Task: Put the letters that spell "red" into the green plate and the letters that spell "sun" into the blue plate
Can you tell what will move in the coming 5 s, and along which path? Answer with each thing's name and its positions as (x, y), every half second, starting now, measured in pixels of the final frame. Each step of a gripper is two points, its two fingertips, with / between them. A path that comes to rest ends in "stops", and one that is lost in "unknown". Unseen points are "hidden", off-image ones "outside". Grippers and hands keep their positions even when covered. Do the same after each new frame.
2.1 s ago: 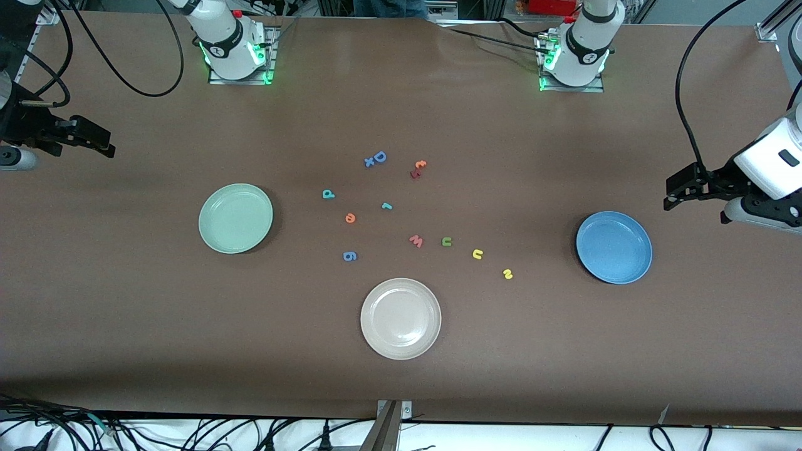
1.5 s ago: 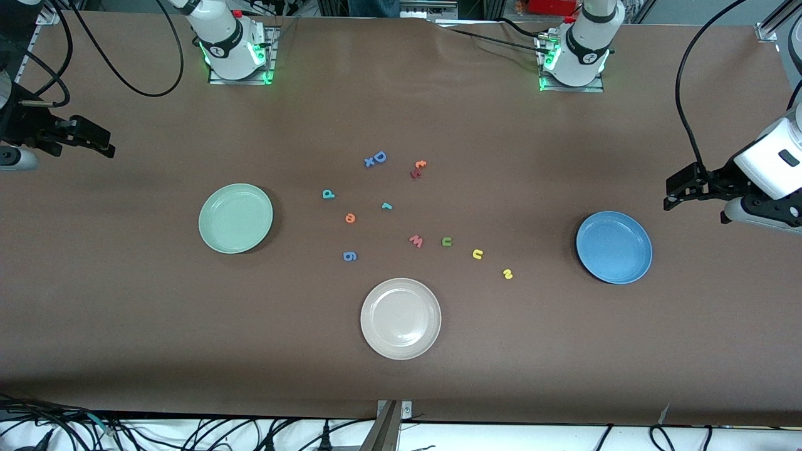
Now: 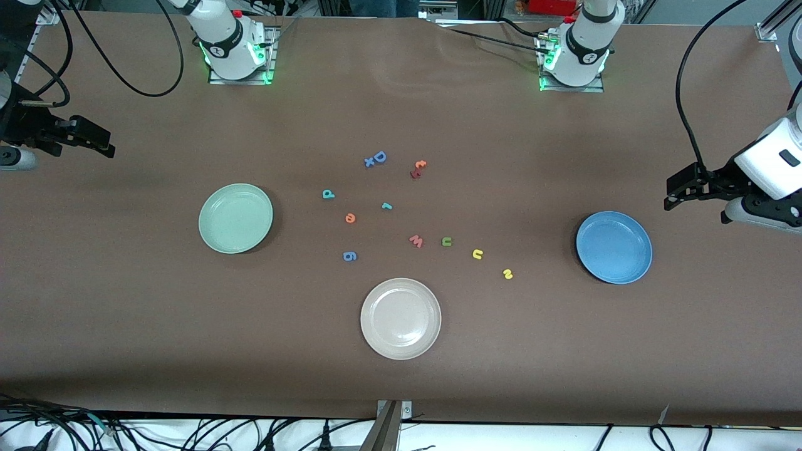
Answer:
robot's left gripper: (668, 205)/(720, 217) (657, 193)/(710, 205) (656, 187)/(708, 199) (655, 187)/(708, 199) (656, 187)/(709, 199) (656, 187)/(709, 199) (656, 187)/(709, 199) (658, 188)/(710, 200) (658, 189)/(710, 200) (655, 191)/(707, 202) (644, 194)/(693, 205)
robot's right gripper: (63, 152)/(112, 154) (63, 152)/(112, 154) (63, 152)/(112, 154) (63, 152)/(112, 154) (63, 152)/(112, 154) (63, 152)/(112, 154) (63, 152)/(112, 154) (63, 152)/(112, 154) (63, 152)/(111, 154) (82, 146)/(128, 147) (170, 162)/(212, 154)

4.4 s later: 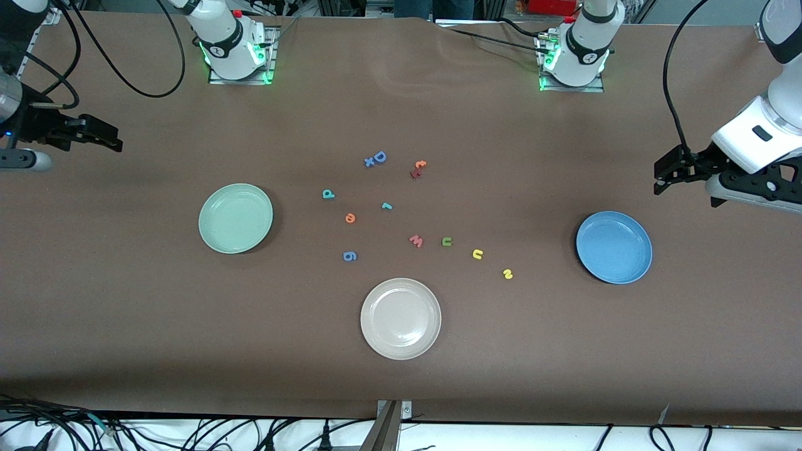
robot's left gripper: (657, 190)/(709, 201) (648, 192)/(697, 204) (621, 199)/(668, 205) (559, 235)/(598, 230) (526, 250)/(559, 235) (515, 268)/(546, 253) (503, 279)/(531, 264) (498, 279)/(525, 264) (498, 280)/(524, 266) (498, 279)/(520, 267) (503, 277)/(511, 273)
robot's right gripper: (72, 147)/(120, 148) (145, 154)/(188, 148) (232, 189)/(272, 187) (302, 203)/(337, 210) (328, 212)/(347, 216) (334, 216)/(351, 220) (340, 218)/(356, 222) (340, 217)/(356, 222) (343, 219)/(352, 221) (333, 223)/(342, 225) (274, 220)/(284, 220)

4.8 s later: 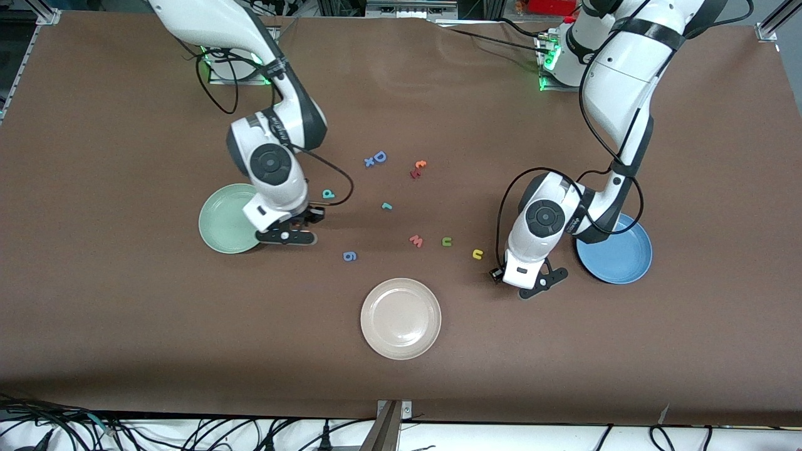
robot's left gripper: (501, 278)/(515, 271) (503, 277)/(511, 273) (511, 280)/(518, 277) (553, 287)/(561, 285) (605, 280)/(613, 282) (597, 259)/(605, 261) (598, 250)/(614, 255) (584, 253)/(609, 261) (536, 253)/(561, 261) (498, 253)/(523, 262) (477, 257)/(501, 268)
robot's right gripper: (294, 223)/(304, 223) (251, 210)/(262, 211) (238, 206)/(248, 206) (230, 206)/(252, 207) (252, 197)/(285, 202) (295, 188)/(322, 202) (316, 187)/(331, 210) (318, 184)/(328, 206) (323, 186)/(329, 202) stops

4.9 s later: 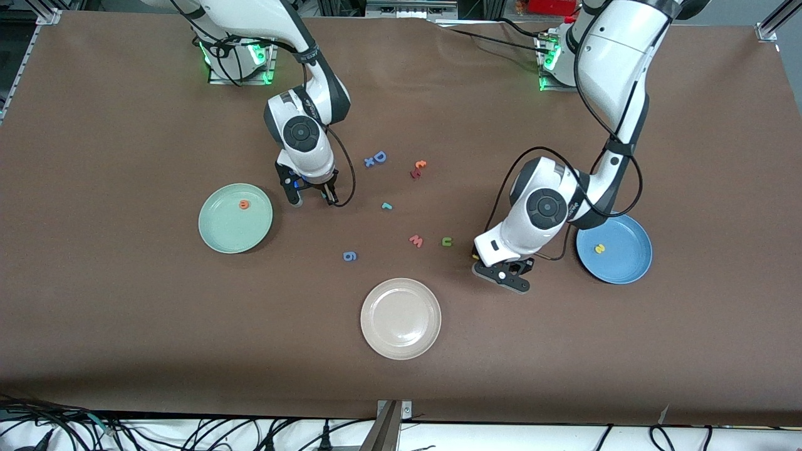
robot's left gripper: (480, 259)/(504, 269) (465, 254)/(488, 264) (464, 250)/(487, 259) (468, 252)/(487, 260) (472, 254)/(483, 258) (480, 258)/(489, 262) (549, 278)/(558, 283) (605, 282)/(613, 289) (609, 266)/(617, 272) (603, 259)/(615, 270) (588, 257)/(615, 277)
robot's right gripper: (328, 189)/(331, 197) (328, 188)/(331, 196) (280, 196)/(285, 204) (224, 202)/(231, 209) (218, 204)/(226, 210) (216, 198)/(241, 217) (271, 187)/(293, 212) (341, 186)/(358, 212) (372, 193)/(385, 219) (384, 195)/(392, 213) (384, 195)/(392, 212)

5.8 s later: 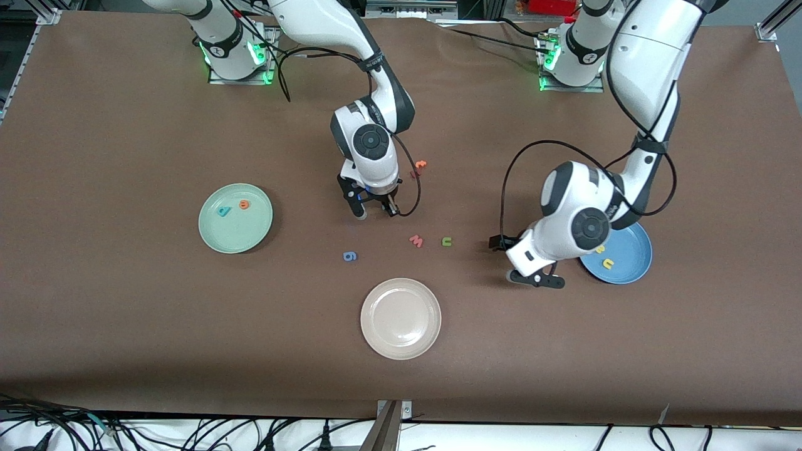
robot's left gripper: (496, 247)/(528, 253) (461, 236)/(494, 234) (443, 244)/(475, 238) (437, 242)/(468, 241) (438, 242)/(470, 244) (433, 238)/(462, 240) (434, 238)/(459, 240) (436, 240)/(459, 242) (442, 243)/(452, 244) (453, 251)/(463, 253) (510, 275)/(520, 279)
robot's right gripper: (386, 203)/(388, 208) (369, 208)/(372, 213) (323, 213)/(328, 217) (276, 224)/(281, 226) (257, 224)/(262, 226) (240, 222)/(246, 224) (233, 223)/(239, 224) (225, 220)/(247, 225) (227, 215)/(262, 223) (219, 205)/(258, 212) (186, 200)/(229, 202)

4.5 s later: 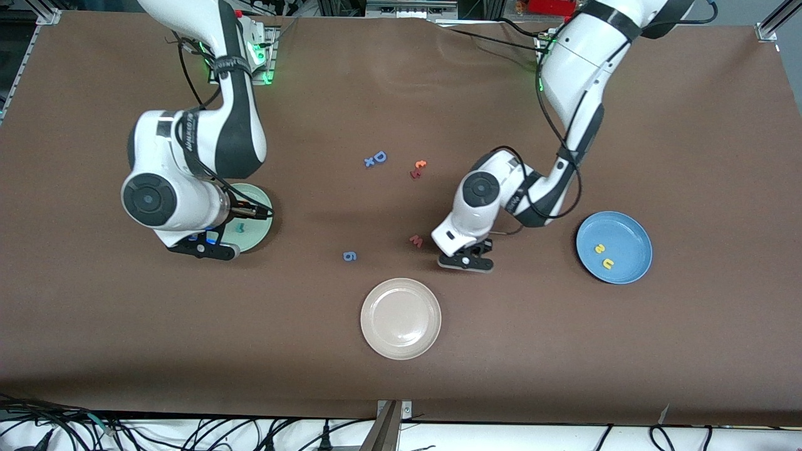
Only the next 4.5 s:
robot's left gripper: (456, 253)/(465, 254) (514, 276)/(523, 279) (559, 263)/(568, 268) (586, 246)/(595, 251) (606, 240)/(615, 245) (604, 241)/(622, 251) (623, 248)/(659, 267) (662, 238)/(710, 262) (656, 238)/(704, 261) (645, 239)/(695, 247)
robot's right gripper: (218, 205)/(257, 212) (185, 200)/(228, 201) (147, 191)/(193, 190) (107, 164)/(155, 164) (70, 154)/(118, 158) (62, 155)/(110, 158) (62, 159)/(111, 160) (62, 165)/(112, 166) stops

